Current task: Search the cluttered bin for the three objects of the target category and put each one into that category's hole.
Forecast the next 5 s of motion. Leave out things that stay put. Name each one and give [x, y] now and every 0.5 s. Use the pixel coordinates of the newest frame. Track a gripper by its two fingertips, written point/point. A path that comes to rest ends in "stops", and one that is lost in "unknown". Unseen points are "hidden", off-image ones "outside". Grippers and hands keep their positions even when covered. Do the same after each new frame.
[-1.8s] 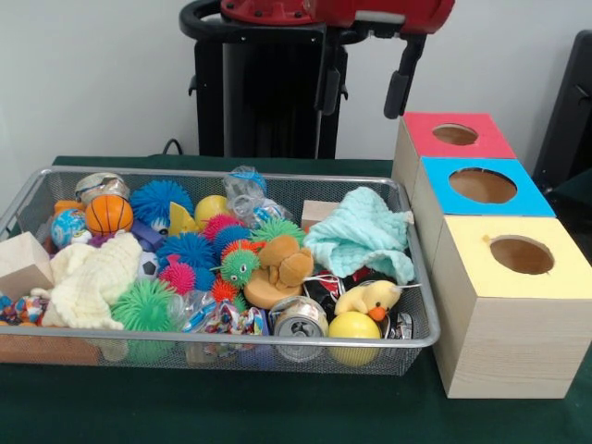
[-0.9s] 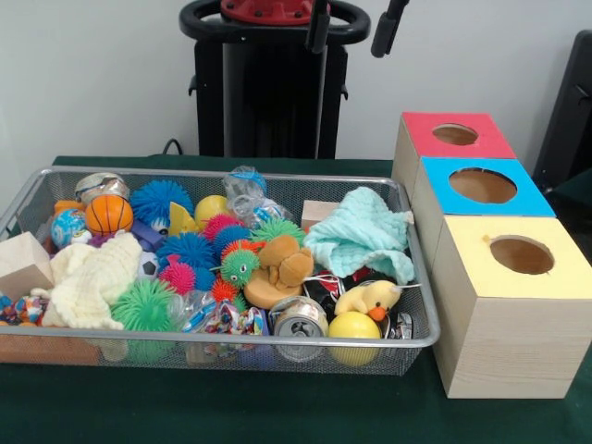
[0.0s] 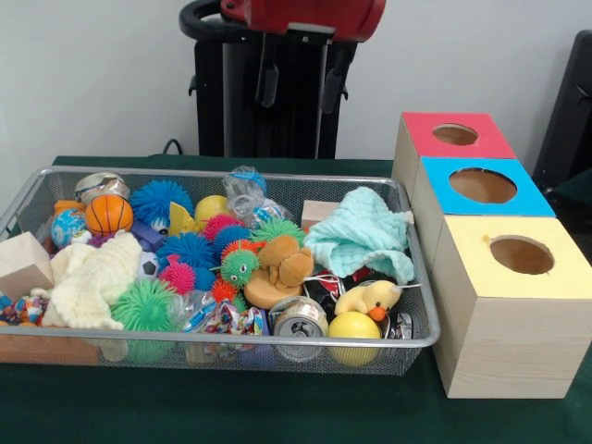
gripper: [310, 108]/[263, 104] [295, 113]/[248, 109] [276, 128]/[230, 123] [268, 156]/[224, 153] [268, 173]/[225, 170] [266, 173]/[222, 170] [263, 186]/[217, 183] [267, 219]/[223, 217] [290, 225]/[248, 224] [305, 226]/[263, 226] [297, 242]/[254, 241]

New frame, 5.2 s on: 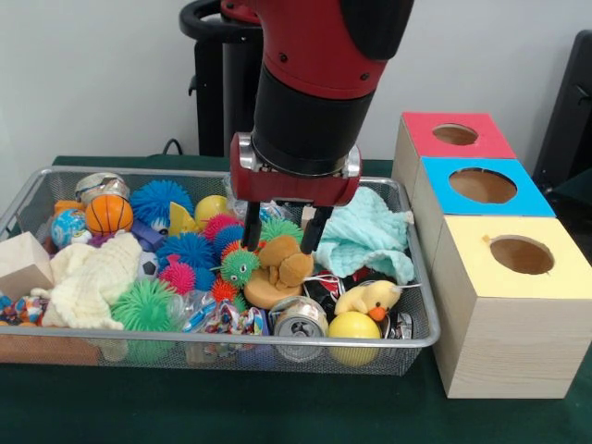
gripper: [294, 250]/[250, 249] [292, 270]/[249, 269] [293, 279]/[253, 278] [297, 257]/[259, 257] [298, 243]/[261, 242] [294, 253]/[258, 253] [285, 260]/[249, 260] [292, 258]/[258, 258] [295, 248]/[262, 248] [298, 251]/[265, 251] [299, 266]/[267, 266]

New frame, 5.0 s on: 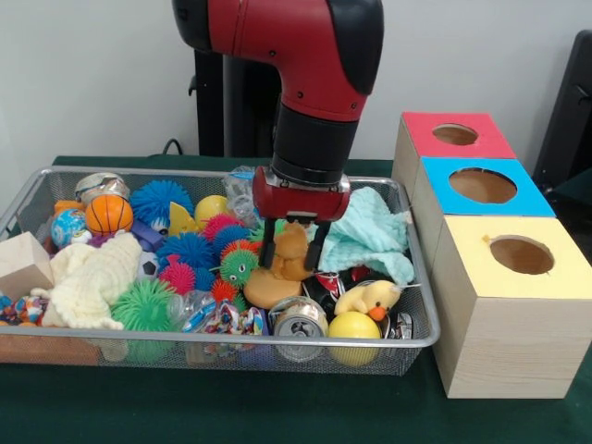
brown plush monkey: [292, 253] [296, 251] [297, 245] stops
gripper: [299, 266]/[267, 266] [302, 277]/[270, 276] [303, 268]/[272, 268] [303, 265]/[272, 265] [303, 265]/[272, 265] [303, 265]/[272, 265] [299, 265]/[276, 265] [290, 264]/[285, 264] stops

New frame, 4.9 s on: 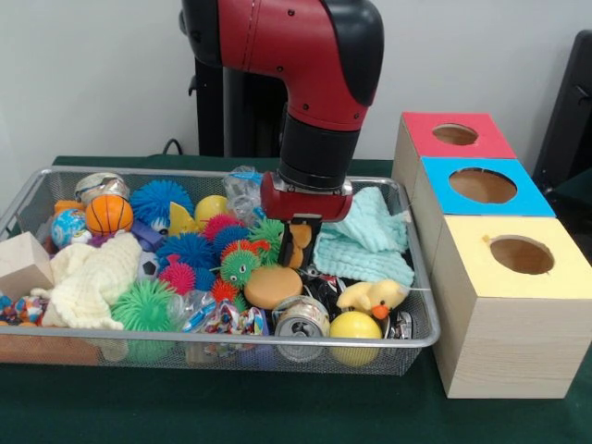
brown plush monkey: [298, 244] [304, 232] [302, 197] [306, 169] [339, 167] [371, 161] [398, 157] [411, 160] [428, 159] [451, 152] [460, 142]
gripper: [292, 264]/[287, 264] [297, 256]/[293, 256] [294, 213]/[289, 213] [300, 190]/[295, 190] [327, 188]/[322, 187] [365, 182]/[361, 182] [391, 178]/[387, 178] [400, 181]/[396, 181] [420, 179]/[416, 178] [441, 174]/[437, 174] [446, 166]/[442, 166]

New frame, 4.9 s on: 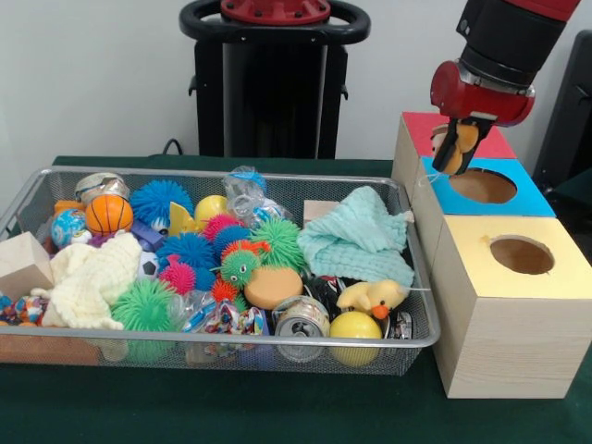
brown plush monkey: [455, 148] [477, 116] [492, 84] [490, 60] [473, 54] [455, 55] [445, 67] [434, 82] [428, 97] [434, 100] [448, 100]
gripper: [444, 170]/[440, 169] [465, 144]/[460, 144] [487, 107]/[483, 107] [482, 81]/[478, 81] [462, 75]/[458, 74] [446, 76]/[441, 75] [435, 80]/[431, 80] [425, 99]/[421, 99] [415, 113]/[411, 112] [421, 117]/[417, 116] [436, 118]/[432, 117]

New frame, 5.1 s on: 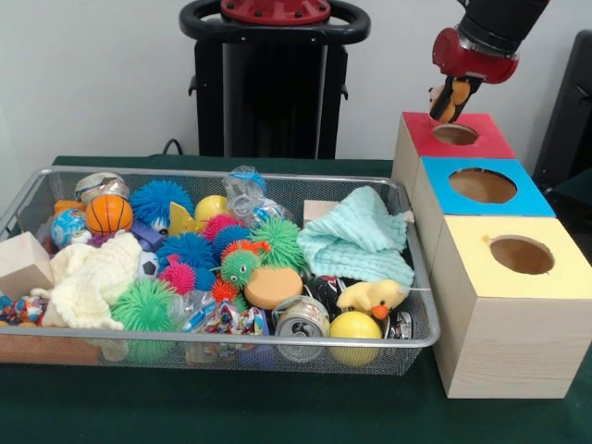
brown plush monkey: [450, 100] [458, 106] [452, 114] [449, 118] [451, 118] [451, 117] [450, 116] [454, 116] [460, 120] stops
gripper: [438, 118]/[434, 117] [448, 124]/[444, 123] [440, 131]/[437, 131] [437, 135]/[433, 134] [439, 134]/[436, 133] [440, 133]/[437, 132] [438, 132]/[434, 131] [442, 133]/[439, 132] [448, 137]/[445, 136] stops

